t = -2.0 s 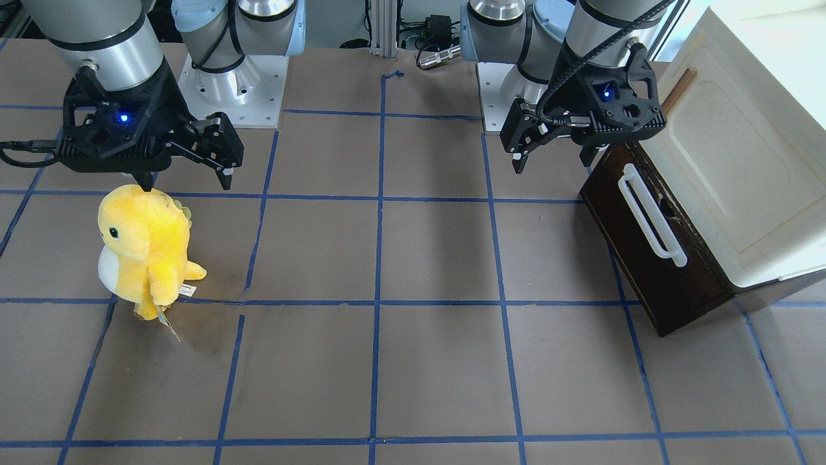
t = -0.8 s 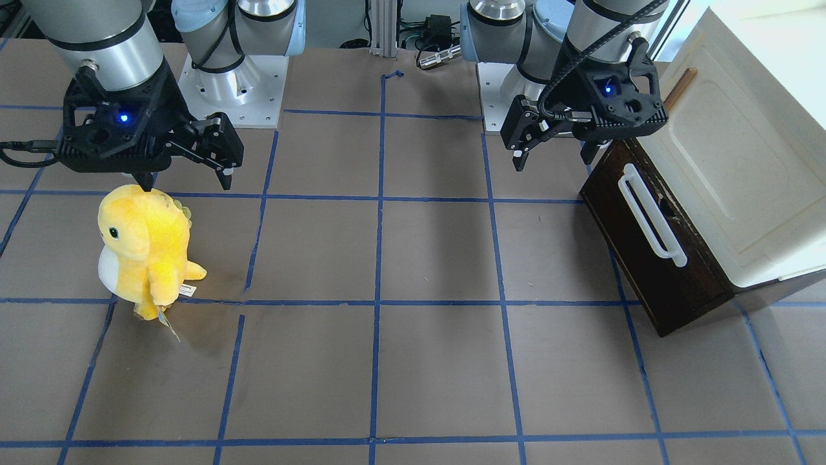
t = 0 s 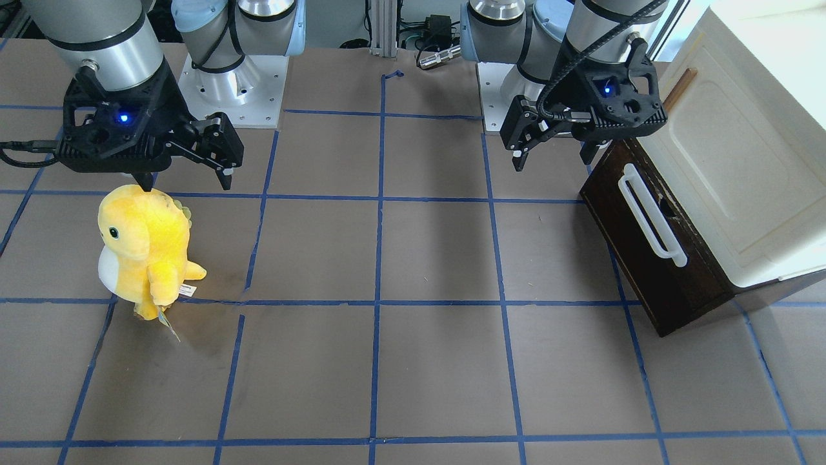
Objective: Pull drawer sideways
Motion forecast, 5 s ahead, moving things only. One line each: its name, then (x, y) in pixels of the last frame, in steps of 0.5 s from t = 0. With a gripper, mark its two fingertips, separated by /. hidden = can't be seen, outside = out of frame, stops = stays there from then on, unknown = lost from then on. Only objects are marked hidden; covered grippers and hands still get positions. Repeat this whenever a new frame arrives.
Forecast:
robot's left gripper: (580, 163)/(519, 170) (575, 183)/(517, 193) (589, 204)/(535, 219) (615, 207)/(565, 223) (640, 208)/(597, 222) (648, 215)/(608, 228) (659, 217)/(618, 231) (668, 218)/(628, 231) (668, 218)/(631, 232) (664, 218)/(637, 228) (662, 215)/(639, 223)

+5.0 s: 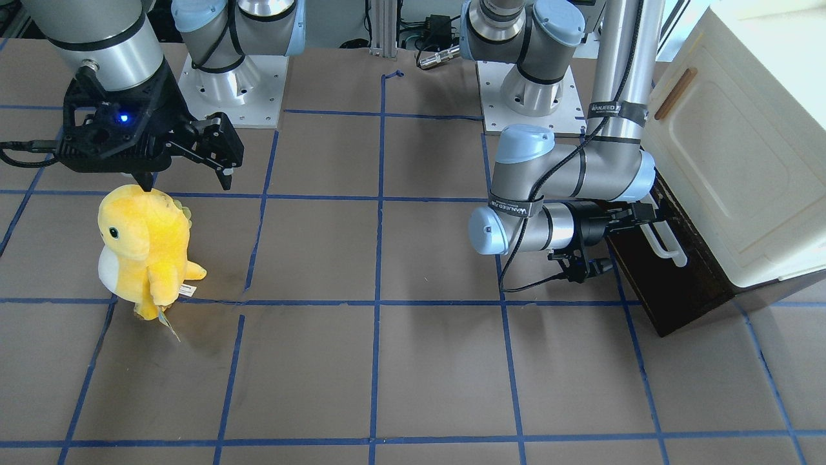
robot's left gripper: (662, 215)/(639, 223) (659, 215)/(645, 221) (658, 215)/(649, 219) (656, 216)/(648, 220) (652, 218)/(644, 221) (649, 218)/(640, 222) (643, 220)/(635, 223) (637, 220)/(629, 224) (635, 221)/(627, 225) (631, 221)/(624, 225) (627, 222)/(619, 225)

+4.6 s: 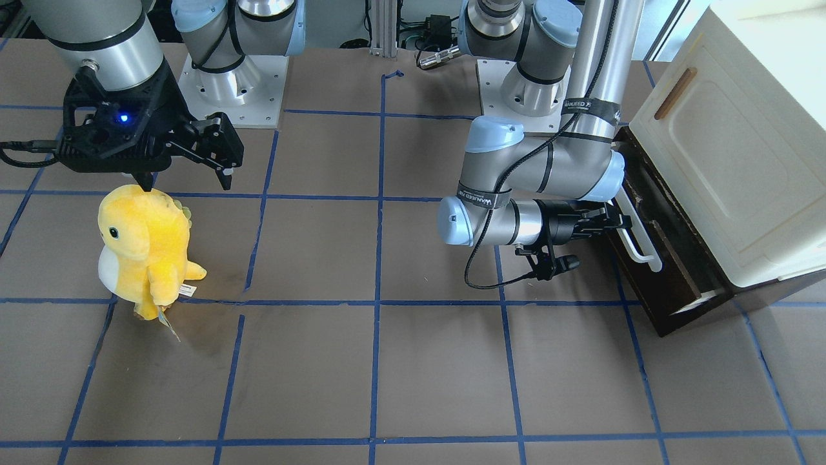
robot's left gripper: (631, 221)/(623, 225) (626, 222)/(619, 226) (621, 223)/(613, 227) (613, 224)/(605, 227) (604, 224)/(596, 228) (600, 224)/(592, 228) (596, 225)/(589, 228) (597, 224)/(587, 229) (603, 218)/(571, 233) (608, 200)/(569, 214) (613, 152)/(560, 165)

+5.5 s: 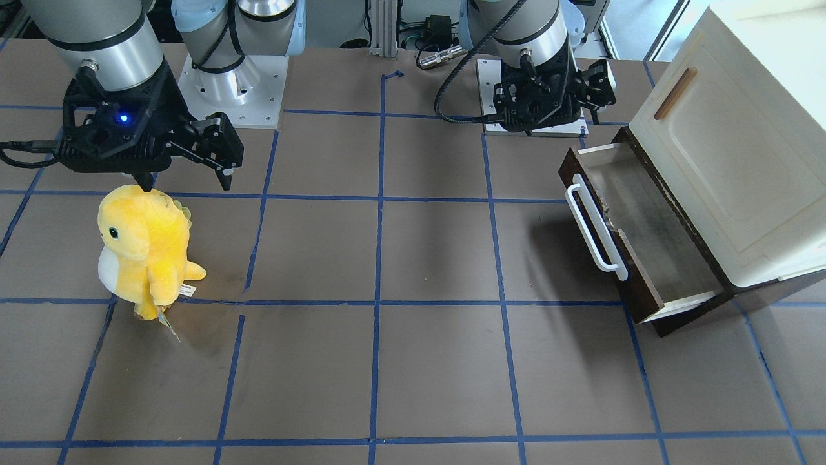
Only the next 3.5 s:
robot's left gripper: (593, 122)/(533, 133) (571, 122)/(512, 130) (571, 122)/(511, 129) (575, 116)/(515, 123) (564, 118)/(505, 123) (559, 144)/(500, 147) stops

